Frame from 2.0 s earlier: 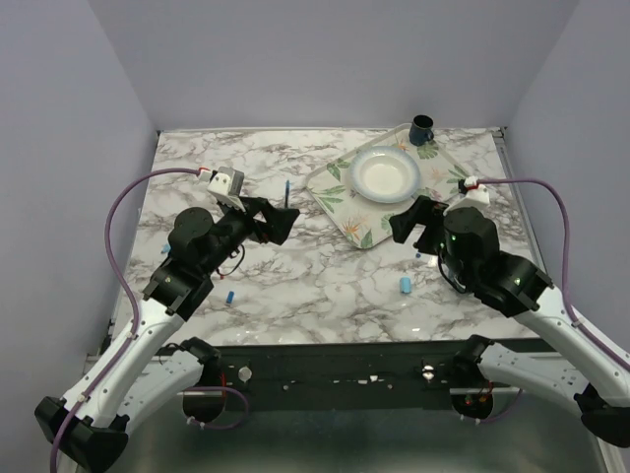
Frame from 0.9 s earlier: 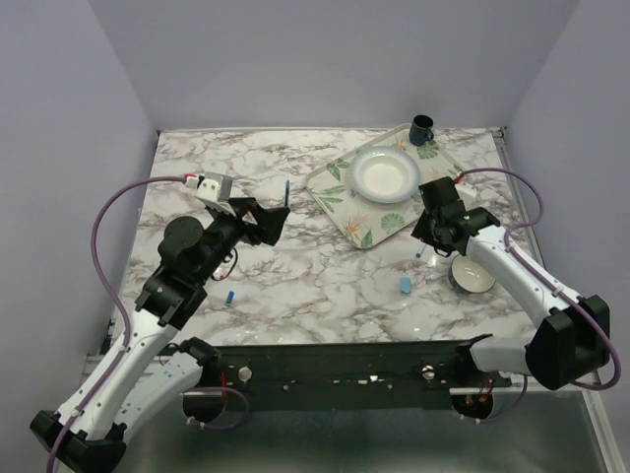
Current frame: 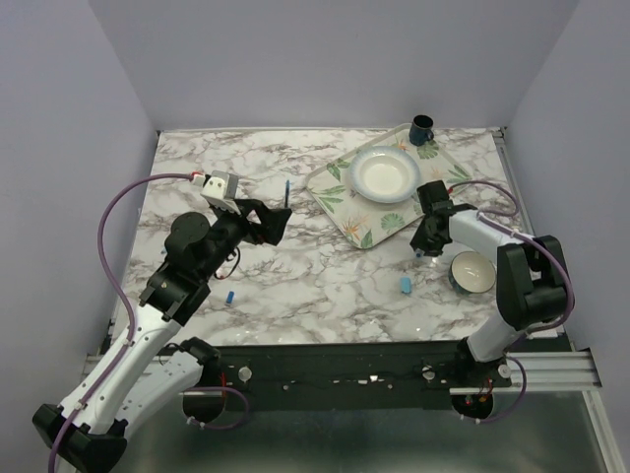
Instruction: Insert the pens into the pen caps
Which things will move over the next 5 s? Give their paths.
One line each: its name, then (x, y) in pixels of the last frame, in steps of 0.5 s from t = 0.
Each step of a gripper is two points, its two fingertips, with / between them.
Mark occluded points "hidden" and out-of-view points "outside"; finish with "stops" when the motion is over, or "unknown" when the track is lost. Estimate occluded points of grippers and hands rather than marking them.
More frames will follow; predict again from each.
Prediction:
white marker with blue tip: (429, 238) (429, 238) hidden (387, 215) (363, 223) (339, 230) (328, 234) (321, 238) (317, 238) (316, 234) (321, 238)
robot's left gripper: (260, 200)/(289, 208) (260, 200)/(289, 208) (266, 201)/(293, 209) (286, 208)/(307, 217) (314, 219)/(321, 224) (313, 218)/(325, 227) (321, 221)/(329, 232) (323, 224)/(330, 232) (326, 228)/(326, 228) stops
robot's right gripper: (417, 248)/(426, 253) (420, 250)/(425, 252) (426, 239)/(427, 240) (344, 247)/(345, 247) (319, 253)/(320, 253) (325, 242)/(326, 242) (320, 245)/(321, 245) (313, 253)/(314, 252) (306, 257)/(314, 252) (302, 255)/(308, 252) (313, 255)/(313, 255)

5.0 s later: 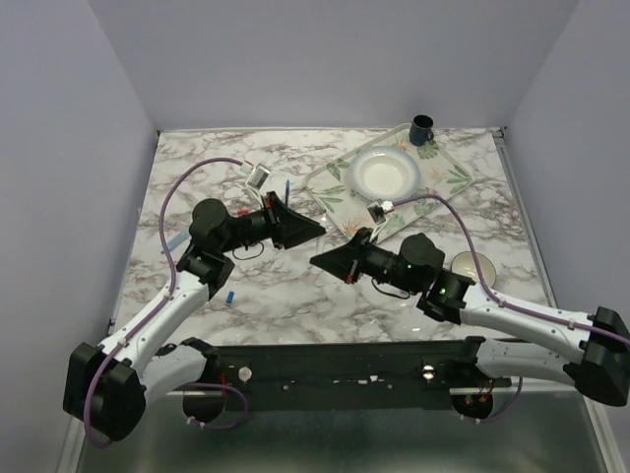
white marker with blue tip: (321, 238) (354, 245) (376, 256) (385, 262) (395, 259) (410, 259) (419, 259) (422, 260) stops
robot's left gripper: (322, 223)/(324, 227) (277, 203)/(297, 208) (220, 227)/(243, 234) (231, 251)/(246, 258) (241, 261)/(262, 268) (225, 288)/(254, 297) (227, 293)/(247, 298) (226, 296)/(243, 300) (234, 303)/(242, 304) stops
robot's right gripper: (314, 256)/(314, 256) (345, 265)/(345, 265) (369, 272)/(369, 272) (376, 278)/(376, 278) (382, 277)/(382, 277) (398, 276)/(398, 276) (405, 276)/(405, 276) stops

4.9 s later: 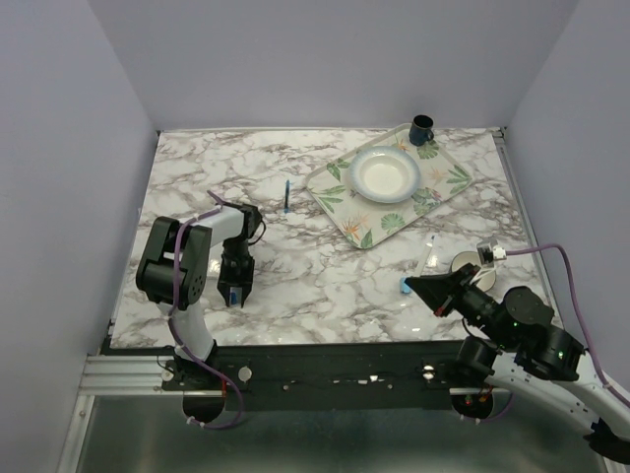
white marker with blue tip: (424, 259) (424, 259) (423, 259) (420, 259) (407, 262) (384, 269) (360, 277) (345, 279) (336, 279) stops
small dark blue pen cap: (233, 298) (233, 298) (233, 298) (236, 298) (253, 286) (287, 260) (321, 234) (331, 228) (329, 234) (328, 242) (328, 248)
robot's left gripper: (233, 303)/(243, 303) (233, 303)/(243, 303) (234, 296)/(244, 295) (237, 296)/(243, 295) (240, 295)/(243, 295) (254, 291)/(254, 291) (328, 236)/(328, 236) (332, 218)/(332, 218) (330, 226)/(330, 226) (329, 236)/(329, 236) (329, 240)/(329, 240)
robot's right gripper: (409, 276)/(409, 276) (410, 276)/(410, 276) (409, 276)/(409, 276) (406, 276)/(406, 276) (400, 276)/(400, 276) (390, 279)/(390, 279) (353, 299)/(353, 299) (339, 301)/(339, 301) (333, 299)/(333, 299) stops

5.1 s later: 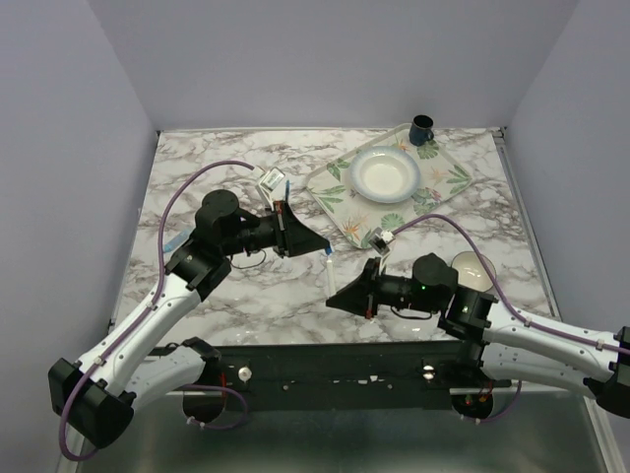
white marker with blue tip: (331, 278) (331, 279) (332, 279) (331, 275) (332, 268) (332, 265) (332, 267) (332, 269) (332, 264) (328, 255) (331, 251)
small dark blue pen cap: (328, 249) (328, 253) (328, 255) (327, 251) (329, 240) (330, 238) (330, 243) (330, 244) (327, 238) (323, 228) (324, 225)
robot's left gripper: (329, 242)/(329, 242) (329, 248)/(329, 248) (329, 250)/(329, 250) (328, 251)/(331, 253) (323, 243)/(331, 254) (331, 227)/(337, 238) (333, 225)/(337, 234) (336, 236)/(336, 236) (333, 230)/(333, 230) (329, 220)/(329, 220) (330, 217)/(330, 217)
robot's right gripper: (328, 299)/(328, 299) (329, 298)/(329, 298) (331, 298)/(331, 298) (329, 289)/(329, 289) (329, 282)/(329, 282) (327, 287)/(327, 287) (327, 287)/(327, 287) (328, 286)/(328, 286) (330, 279)/(330, 279) (328, 268)/(328, 268) (332, 261)/(332, 261)

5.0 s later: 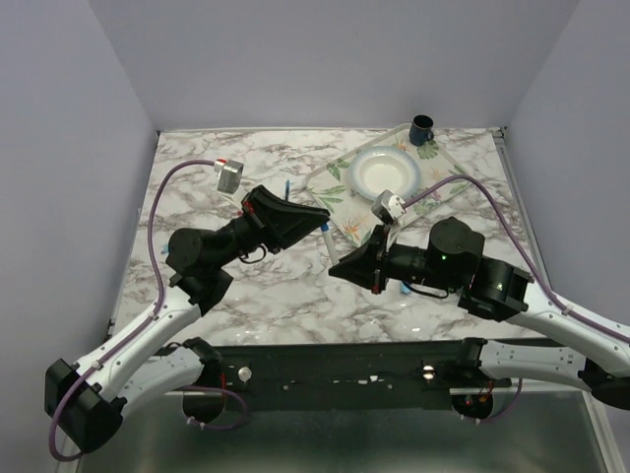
white marker with blue tip: (332, 250) (332, 253) (332, 259) (331, 255) (331, 252) (325, 242) (363, 204) (352, 238) hidden hidden hidden
small dark blue pen cap: (324, 225) (325, 226) (323, 233) (322, 230) (322, 227) (316, 216) (368, 178) (353, 217) hidden hidden hidden
robot's left gripper: (331, 217)/(331, 217) (333, 217)/(333, 217) (331, 226)/(331, 226) (328, 217)/(328, 217) (330, 219)/(330, 219) (325, 211)/(325, 211) (331, 204)/(337, 213) (259, 215)/(287, 219) (221, 228)/(254, 228) (207, 230)/(241, 227) (204, 230)/(238, 227)
robot's right gripper: (332, 261)/(332, 261) (331, 266)/(331, 266) (333, 270)/(333, 270) (331, 262)/(331, 262) (336, 266)/(336, 266) (329, 260)/(329, 260) (354, 219)/(354, 219) (346, 263)/(346, 263) (339, 283)/(339, 283) (324, 279)/(325, 279) (319, 289)/(322, 290)

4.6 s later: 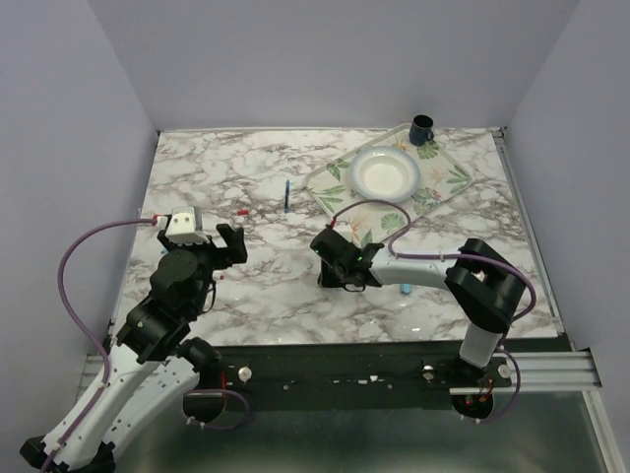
white marker with red tip: (204, 275) hidden hidden hidden (204, 275) (204, 275) (206, 271) (242, 259) (290, 247) (293, 251) (297, 252)
robot's left gripper: (206, 230)/(240, 227) (204, 230)/(238, 227) (206, 231)/(240, 226) (217, 256)/(239, 238) (213, 278)/(223, 261) (209, 285)/(215, 272) (210, 281)/(210, 281) (259, 235)/(259, 235) (295, 258)/(295, 258) stops
robot's right gripper: (322, 281)/(323, 281) (318, 290)/(323, 291) (324, 293)/(331, 294) (333, 281)/(344, 281) (343, 274)/(353, 273) (346, 270)/(356, 269) (345, 271)/(355, 270) (328, 272)/(341, 270) (308, 239)/(319, 236) (291, 242)/(300, 237) (289, 248)/(294, 245)

